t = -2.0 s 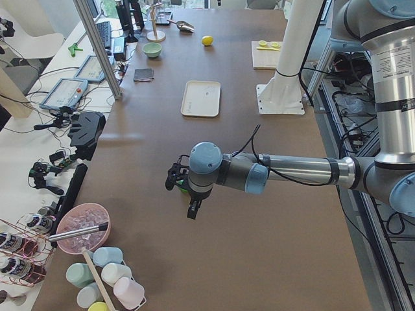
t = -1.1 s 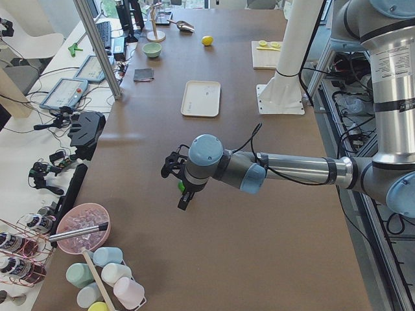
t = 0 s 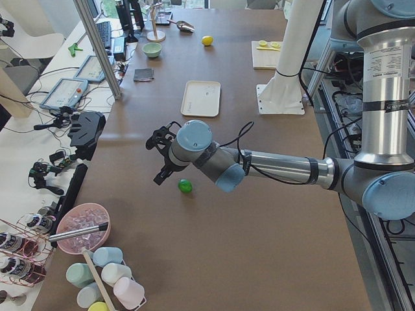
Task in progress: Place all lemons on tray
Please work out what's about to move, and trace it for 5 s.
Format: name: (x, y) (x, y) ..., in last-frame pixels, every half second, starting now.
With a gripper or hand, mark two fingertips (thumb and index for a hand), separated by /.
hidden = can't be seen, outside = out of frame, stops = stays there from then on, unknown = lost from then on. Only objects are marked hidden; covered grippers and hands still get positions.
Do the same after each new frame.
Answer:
green lime: (185, 186) (185, 186) (185, 186) (185, 186) (185, 186) (185, 186) (186, 169) (189, 142) (192, 114) (194, 100) (196, 99)
robot's left gripper: (160, 181)/(176, 164) (163, 178)/(178, 163) (161, 181)/(174, 167) (169, 184)/(179, 169) (176, 193)/(186, 179) (182, 194)/(190, 183) (183, 182)/(188, 175) (177, 149)/(181, 141) (189, 116)/(192, 109) (195, 106)/(198, 99) (189, 109)/(195, 96)
robot's right gripper: outside (209, 3)/outside (206, 16)/(206, 11) (207, 19)/(206, 14) stops

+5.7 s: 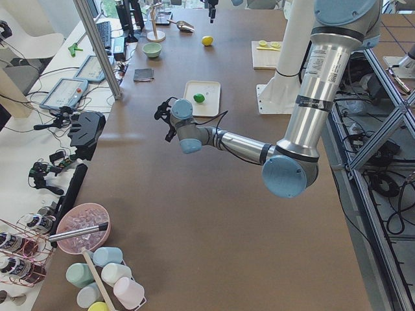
yellow lemon: (207, 41) (207, 41) (207, 41) (207, 41) (206, 41) (204, 50) (201, 68) (203, 75) (204, 83) (205, 86) (205, 86)
robot's left gripper: (170, 138)/(179, 125) (169, 142)/(179, 129) (170, 142)/(180, 128) (170, 141)/(180, 127) (169, 138)/(180, 124) (170, 137)/(181, 123) (173, 140)/(183, 127) (173, 141)/(184, 127) (174, 142)/(184, 128) (174, 143)/(184, 129) (165, 148)/(175, 133)
robot's right gripper: (210, 26)/(208, 21) (205, 37)/(202, 31) (206, 44)/(204, 38) (208, 47)/(205, 40) (207, 48)/(205, 42) (199, 54)/(200, 50) (198, 74)/(202, 70) (205, 87)/(209, 82) (205, 89)/(208, 83) (202, 85)/(206, 77) (201, 67)/(204, 59)

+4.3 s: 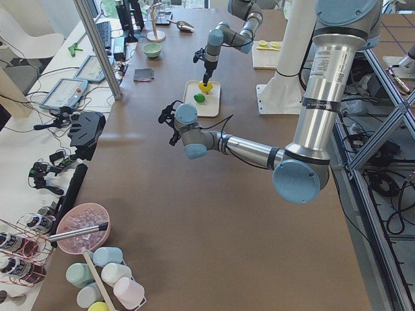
reacher tool with green handle: (87, 32) (87, 32) (87, 32) (87, 32) (87, 32) (76, 23) (65, 13) (59, 7) (76, 16) (108, 38) (140, 60)
hand on the left: outside outside (21, 20)/(24, 25) (39, 27)/(42, 31) (62, 35)/(65, 39) (60, 25)/(63, 29) (57, 15)/(61, 19) (54, 9)/(58, 13) (52, 20)/(56, 25) (73, 34)/(76, 39) (94, 48)/(96, 53)
hand on the right: outside outside (23, 17)/(26, 23) (33, 20)/(37, 24) (47, 24)/(51, 26) (50, 16)/(54, 19) (54, 9)/(57, 11) (59, 5)/(61, 8) (67, 16)/(70, 21) outside outside
robot's left gripper: (174, 142)/(184, 129) (172, 143)/(182, 129) (157, 158)/(168, 143) (149, 189)/(164, 171) (178, 231)/(191, 210) (186, 229)/(194, 205) (191, 221)/(198, 197) (188, 218)/(197, 195) stops
robot's right gripper: (203, 88)/(207, 80) (201, 80)/(205, 72) (202, 50)/(202, 42) (208, 20)/(205, 13) (217, 8)/(215, 2) (219, 9)/(218, 3) (217, 9)/(217, 4) (217, 8)/(216, 3) (218, 9)/(217, 4) stops

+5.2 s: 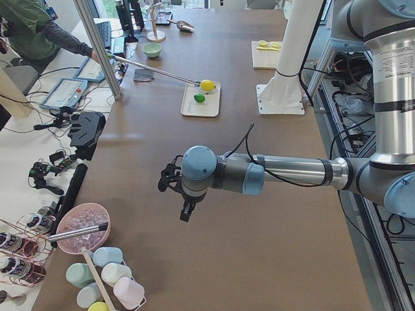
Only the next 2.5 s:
yellow lemon: (207, 86) (206, 66) (205, 47) (205, 42) stops
reacher tool with green handle: (156, 71) (155, 57) (153, 44) (153, 51) (153, 66) (153, 78)
hand on the left: (104, 55)/(106, 60) (104, 47)/(106, 51) (104, 39)/(107, 43) (103, 42)/(106, 46) (102, 49)/(105, 55) (102, 56)/(104, 62)

